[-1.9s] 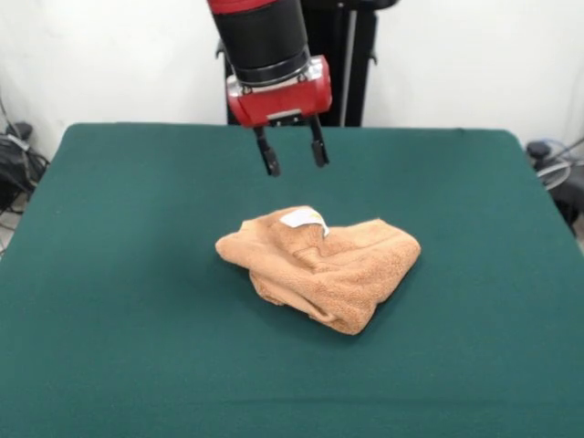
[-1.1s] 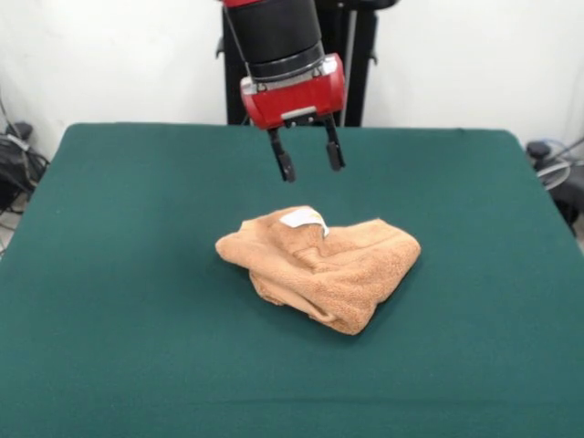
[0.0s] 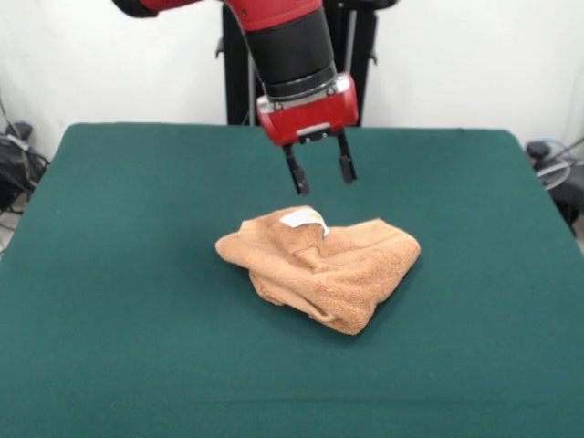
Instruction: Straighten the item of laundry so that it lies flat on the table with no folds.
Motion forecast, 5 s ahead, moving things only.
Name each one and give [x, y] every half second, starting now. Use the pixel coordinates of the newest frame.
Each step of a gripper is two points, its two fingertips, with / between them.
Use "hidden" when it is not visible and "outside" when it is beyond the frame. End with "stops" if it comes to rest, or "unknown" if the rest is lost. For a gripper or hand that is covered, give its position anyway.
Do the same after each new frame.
gripper: [350, 180]/[316, 190] [342, 189]/[308, 199] [298, 185]/[265, 192] [248, 182]/[215, 184] [238, 193]/[208, 193] [254, 169]/[226, 167] [252, 146]/[225, 144] [242, 142]/[215, 140] [246, 147]/[219, 146] [257, 151]/[230, 151] [259, 154]/[231, 154]

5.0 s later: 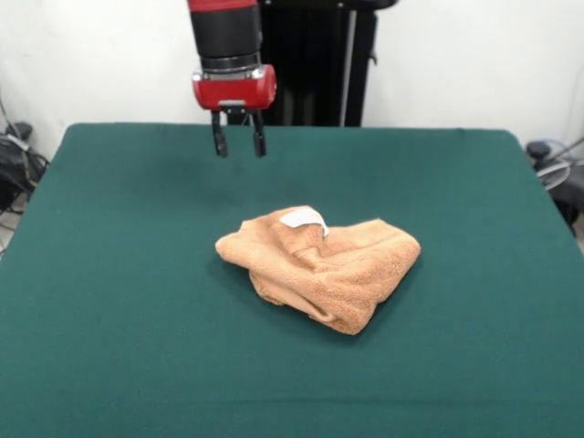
gripper: [259, 154]/[231, 154] [268, 156]/[239, 158] [271, 176]/[244, 178] [266, 201]/[237, 204] [255, 201]/[226, 203] [252, 205]/[223, 207] [238, 224]/[208, 225] [231, 237]/[201, 238] [231, 237]/[201, 238] [230, 236]/[201, 238] [239, 238]/[210, 240]

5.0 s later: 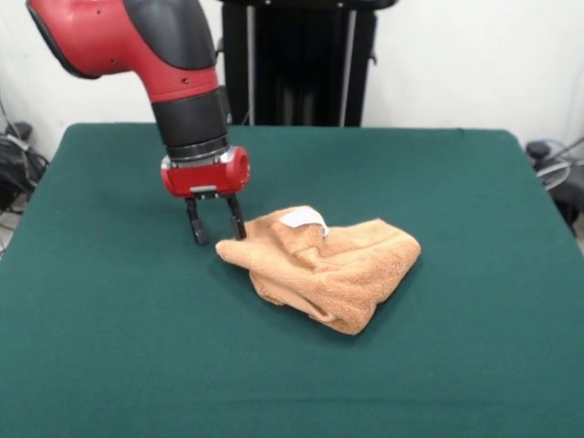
orange towel: [320, 266] [320, 266] [320, 266] [322, 266] [324, 266] [325, 266] [331, 266] [339, 260] [345, 252] [345, 250] [345, 245]
gripper: [239, 238]/[211, 241] [244, 238]/[215, 242] [244, 238]/[215, 242] [253, 239]/[224, 243] [252, 243]/[252, 243] [253, 243]/[253, 243] [278, 235]/[278, 235] [316, 198]/[316, 198] [342, 168]/[342, 168] [342, 164]/[342, 164] [342, 160]/[342, 160]

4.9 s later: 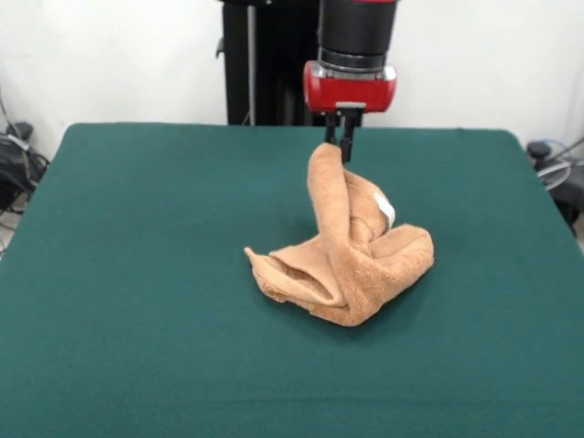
orange towel: [345, 246] [344, 234] [341, 220] [336, 212] [334, 204] [327, 201] [326, 189] [328, 166] [330, 165] [335, 169] [333, 172]
gripper: [341, 161]/[341, 161] [352, 138]/[352, 138] [345, 109]/[345, 109] [339, 92]/[339, 92] [338, 78]/[338, 78] [345, 74]/[345, 74] [346, 70]/[346, 70] [355, 41]/[355, 41] [378, 51]/[378, 51] [383, 64]/[383, 64] [371, 67]/[371, 67]

